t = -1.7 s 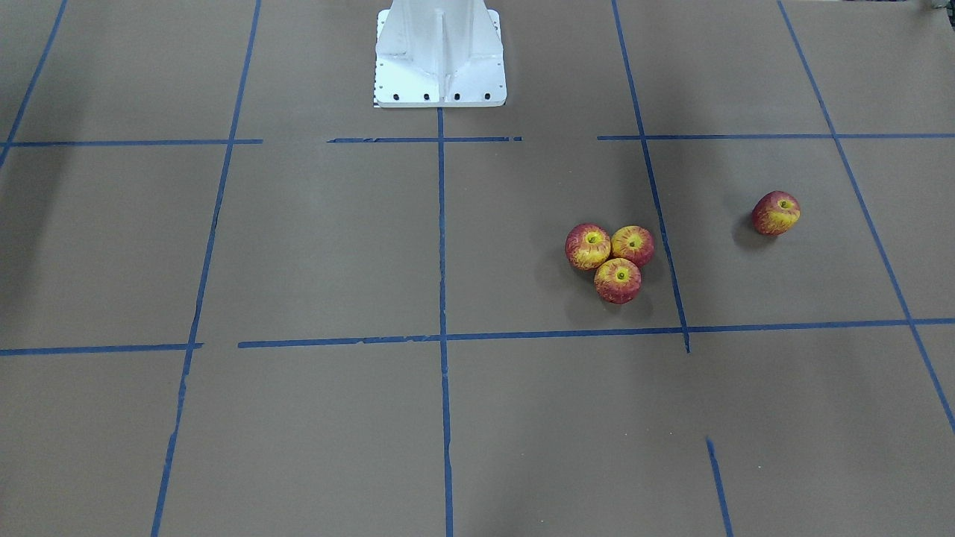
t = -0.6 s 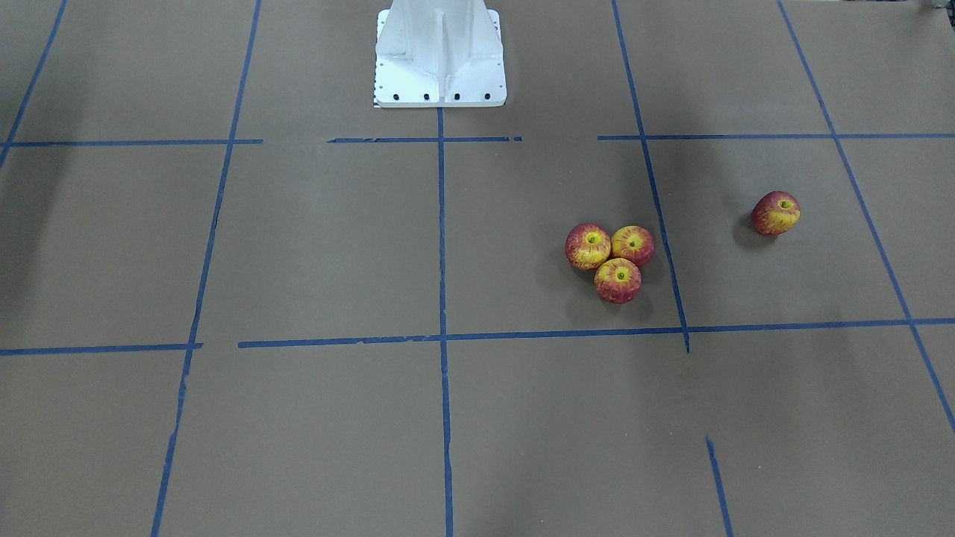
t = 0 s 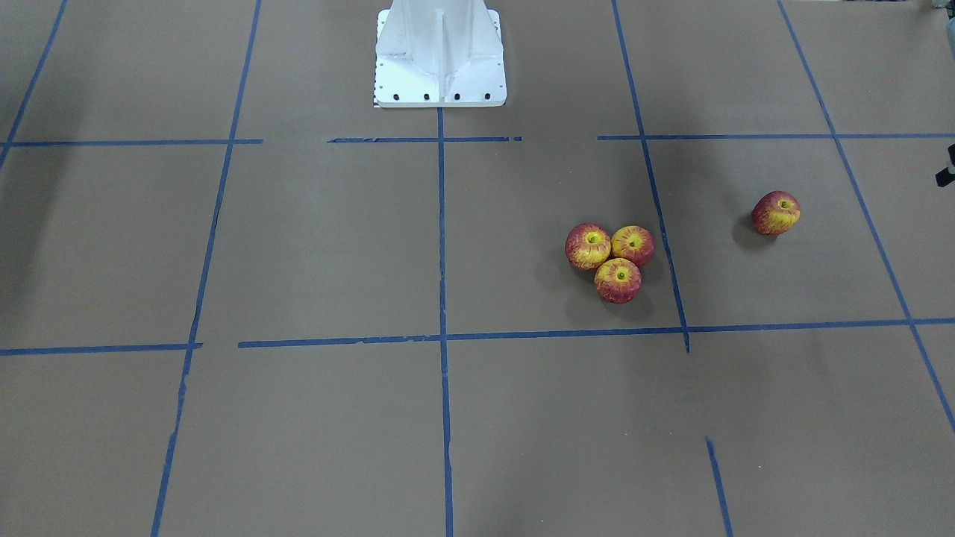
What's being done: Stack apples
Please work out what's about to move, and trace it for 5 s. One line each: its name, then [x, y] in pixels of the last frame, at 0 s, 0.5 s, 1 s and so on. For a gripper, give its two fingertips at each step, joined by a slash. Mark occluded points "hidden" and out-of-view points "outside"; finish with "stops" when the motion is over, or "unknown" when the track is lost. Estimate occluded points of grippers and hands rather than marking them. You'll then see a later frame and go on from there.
red-yellow apple: [774, 213] [774, 213] [774, 213] [774, 213] [773, 213] [769, 213] [766, 213] [707, 214] [649, 226] [633, 231] [626, 234]
robot's left gripper: outside/[939, 183] [849, 218]/[801, 207] [808, 215]/[761, 212] [824, 213]/[777, 209] [806, 214]/[761, 209] [796, 218]/[751, 213] [779, 222]/[744, 217] [727, 225]/[692, 219] [649, 234]/[612, 232] [638, 236]/[601, 235] [643, 246]/[605, 247]

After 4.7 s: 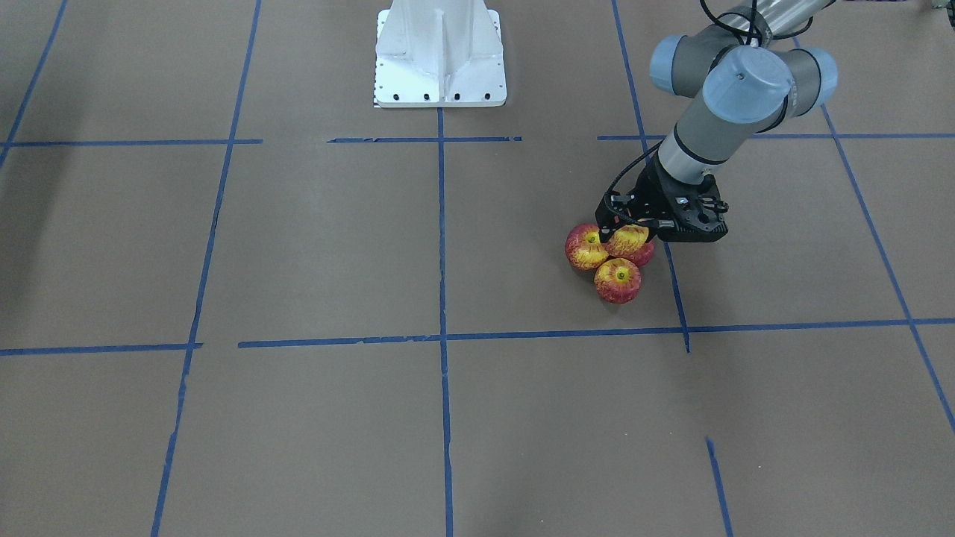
robot's left gripper: [641, 241]/[604, 240] [643, 247]/[606, 248] [644, 247]/[607, 248] [640, 246]/[603, 246] [644, 240]/[596, 240] [659, 235]/[608, 235] [740, 225]/[682, 221] [934, 217]/[869, 204] outside outside outside

